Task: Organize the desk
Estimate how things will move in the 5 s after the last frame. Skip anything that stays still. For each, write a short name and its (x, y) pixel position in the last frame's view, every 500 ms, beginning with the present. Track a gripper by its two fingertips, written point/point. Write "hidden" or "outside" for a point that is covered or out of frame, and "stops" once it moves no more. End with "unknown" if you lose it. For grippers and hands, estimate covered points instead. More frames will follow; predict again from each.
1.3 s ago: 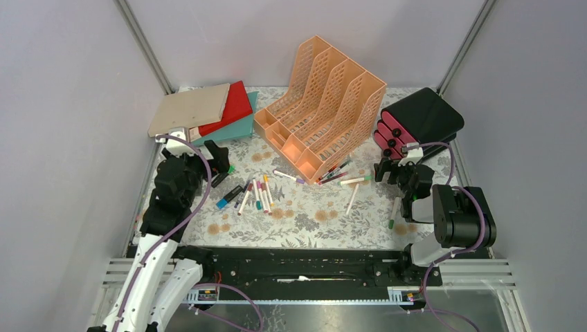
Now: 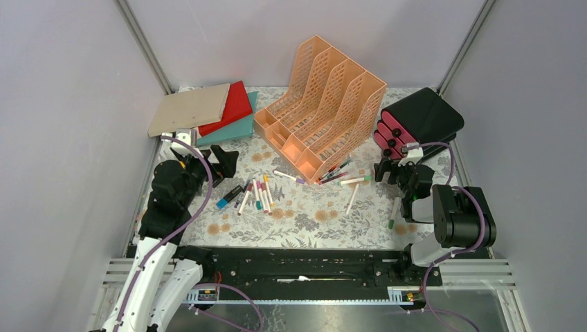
robot's left gripper: (211, 150)/(237, 151) (212, 150)/(238, 152) (219, 153)/(244, 153) (218, 157)/(242, 152) (217, 150)/(240, 143) (214, 145)/(238, 138) (215, 134)/(231, 117) (209, 111)/(224, 94) (218, 106)/(233, 105) (210, 107)/(222, 108) (213, 109)/(221, 111)
robot's right gripper: (376, 163)/(398, 161) (376, 163)/(398, 161) (376, 163)/(398, 161) (375, 167)/(397, 163) (374, 170)/(397, 165) (379, 134)/(403, 125) (370, 155)/(388, 136) (363, 166)/(376, 148) (362, 167)/(374, 152) stops

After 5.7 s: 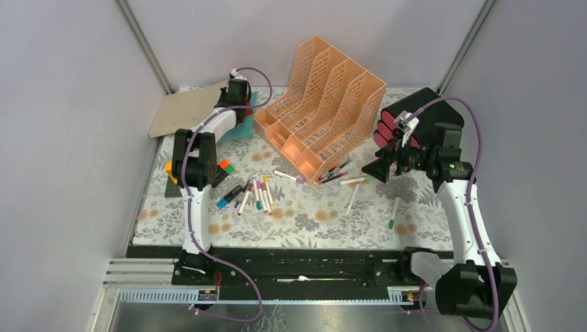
beige binder: (190, 108) (198, 107) (220, 107) (227, 123) (239, 133) (236, 145) (233, 156) (231, 166) stops
robot's left gripper: (216, 110)/(216, 110) (226, 108)/(226, 108) (246, 113)/(246, 113) (261, 138)/(261, 138) (269, 155)/(276, 156) (256, 160)/(274, 158) (246, 163)/(268, 158) (225, 194)/(242, 179) (208, 201)/(224, 182) (209, 199)/(217, 182) (214, 195)/(219, 182)
robot's right gripper: (362, 168)/(375, 154) (362, 168)/(374, 154) (360, 167)/(369, 154) (348, 165)/(355, 154) (346, 167)/(353, 156) (346, 167)/(353, 156) (328, 179)/(334, 164) (317, 187)/(322, 171) stops

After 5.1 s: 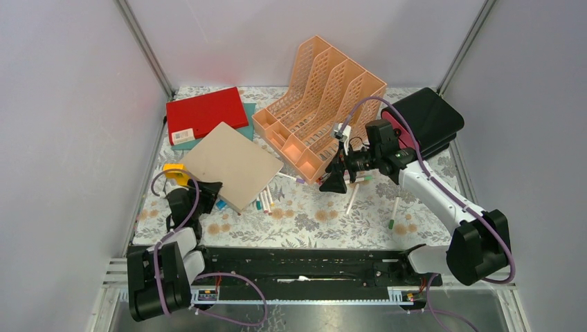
beige binder: (231, 166) (230, 163) (228, 154) (233, 138) (252, 126) (280, 122) (303, 128) (310, 131) (308, 136) (302, 136) (290, 131)
robot's left gripper: (216, 194)/(220, 183) (218, 186)/(219, 182) (216, 170)/(218, 168) (215, 154)/(217, 152) (219, 138)/(219, 137) (245, 139)/(244, 138) (263, 143)/(263, 142) (271, 142)/(267, 141) (279, 143)/(277, 145) (283, 145)/(282, 146) (269, 139)/(269, 140)
robot's right gripper: (319, 188)/(325, 171) (320, 188)/(325, 171) (322, 190)/(327, 171) (319, 186)/(323, 169) (306, 154)/(315, 147) (313, 141)/(320, 142) (323, 138)/(323, 138) (330, 145)/(330, 145) (329, 149)/(329, 149) (329, 150)/(329, 150) (331, 154)/(330, 144)

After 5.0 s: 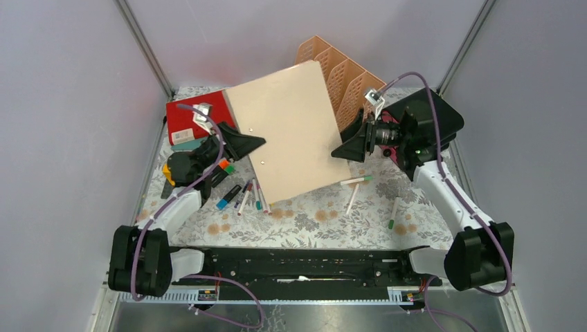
beige binder: (289, 131) (263, 101) (250, 62) (255, 50) (280, 55) (287, 58) (293, 62) (295, 69) (297, 74) stops
robot's left gripper: (265, 137)/(265, 137) (245, 112)/(247, 113) (236, 74)/(239, 75) (245, 59)/(247, 60) (266, 62)/(269, 63) (277, 71)/(279, 72) (280, 70)/(282, 72) (276, 76)/(284, 82) (251, 57)/(273, 65) (228, 92)/(250, 87) (226, 105)/(248, 100)
robot's right gripper: (332, 152)/(332, 140) (341, 154)/(349, 137) (348, 157)/(359, 140) stops

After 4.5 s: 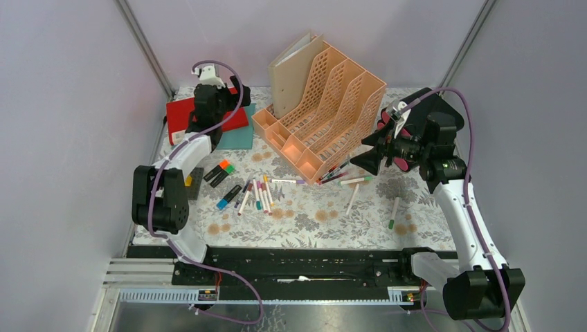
robot's left gripper: (226, 93)/(249, 88) (226, 106)/(248, 101) (232, 105)/(252, 106) (232, 109)/(249, 110) (234, 114)/(245, 115) (229, 123)/(235, 123) (231, 132)/(231, 132) (222, 130)/(236, 130) (226, 132)/(236, 135) (223, 129)/(230, 132) (221, 126)/(227, 129)

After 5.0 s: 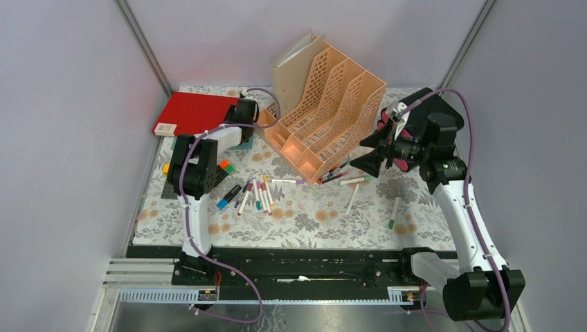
red binder: (195, 115) (195, 115) (195, 115) (195, 114) (194, 113) (201, 110) (207, 113) (215, 109) (217, 114) (226, 139) (233, 160)
robot's left gripper: (221, 126)/(227, 129) (222, 129)/(228, 131) (223, 129)/(227, 131) (221, 127)/(225, 129) (223, 128)/(223, 128) (225, 119)/(225, 119) (234, 126)/(234, 126) (238, 130)/(238, 130) (236, 145)/(236, 145) (248, 153)/(248, 153) (255, 166)/(259, 166)
robot's right gripper: (351, 161)/(360, 143) (351, 161)/(360, 143) (351, 161)/(360, 143) (351, 161)/(360, 143) (351, 161)/(360, 143) (350, 162)/(358, 143) (349, 161)/(356, 144) (348, 161)/(354, 145) (346, 162)/(351, 146) (340, 165)/(345, 150) (319, 172)/(325, 162)

